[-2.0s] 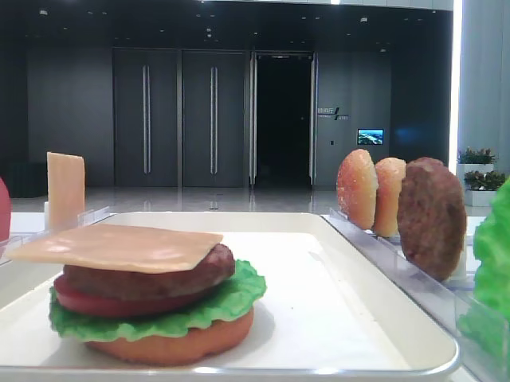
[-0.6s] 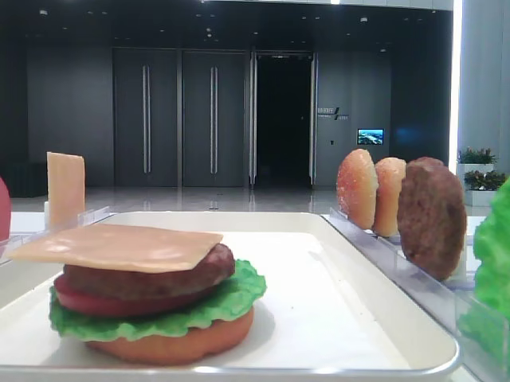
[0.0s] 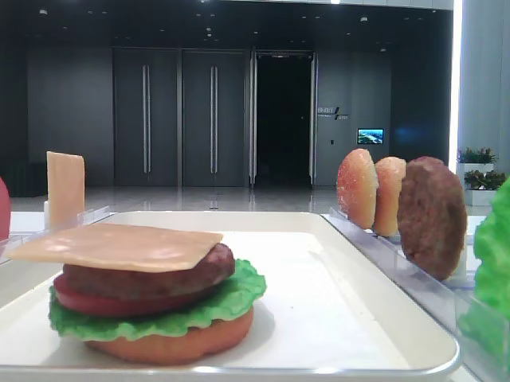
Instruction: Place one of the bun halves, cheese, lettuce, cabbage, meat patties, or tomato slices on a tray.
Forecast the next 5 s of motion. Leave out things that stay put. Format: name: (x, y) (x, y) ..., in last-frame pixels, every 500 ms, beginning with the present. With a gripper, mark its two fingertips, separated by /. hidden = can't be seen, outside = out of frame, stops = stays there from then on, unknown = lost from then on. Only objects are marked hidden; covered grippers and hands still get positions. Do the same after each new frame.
black two-finger gripper: outside outside outside outside (335, 90)/(401, 102) (330, 116)/(393, 128) (325, 142)/(385, 154) (327, 159)/(380, 170) (336, 167)/(378, 172) (345, 175)/(377, 175) (347, 170)/(377, 168)

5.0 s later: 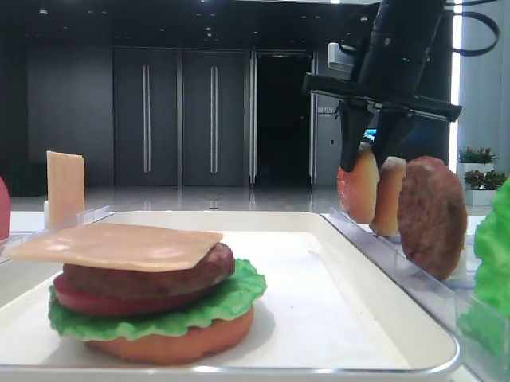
sesame bun top half: (359, 184) (362, 154) (370, 108) (359, 68) (340, 48) (251, 44) (162, 53) (109, 103) (113, 135) (115, 133) (120, 147)
black two-finger gripper: (347, 169)/(377, 167) (350, 137)/(382, 135) (358, 88)/(393, 84) (347, 38)/(389, 35) (332, 0)/(383, 7) (240, 0)/(293, 17) (148, 6)/(197, 39) (101, 38)/(145, 95) (109, 76)/(152, 128) (113, 72)/(155, 126) (119, 83)/(161, 137)

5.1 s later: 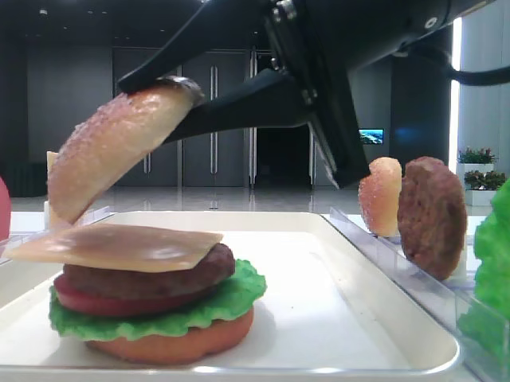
sesame bun top half: (121, 149) (114, 155) (113, 163) (112, 171) (135, 184) (152, 200) (158, 216) (159, 221) stops
black two-finger gripper: (120, 85)/(163, 139) (112, 93)/(156, 148) (112, 102)/(156, 156) (112, 110)/(155, 164) (119, 130)/(185, 209) (150, 148)/(229, 230) (202, 138)/(282, 207) (316, 91)/(394, 148) outside outside outside

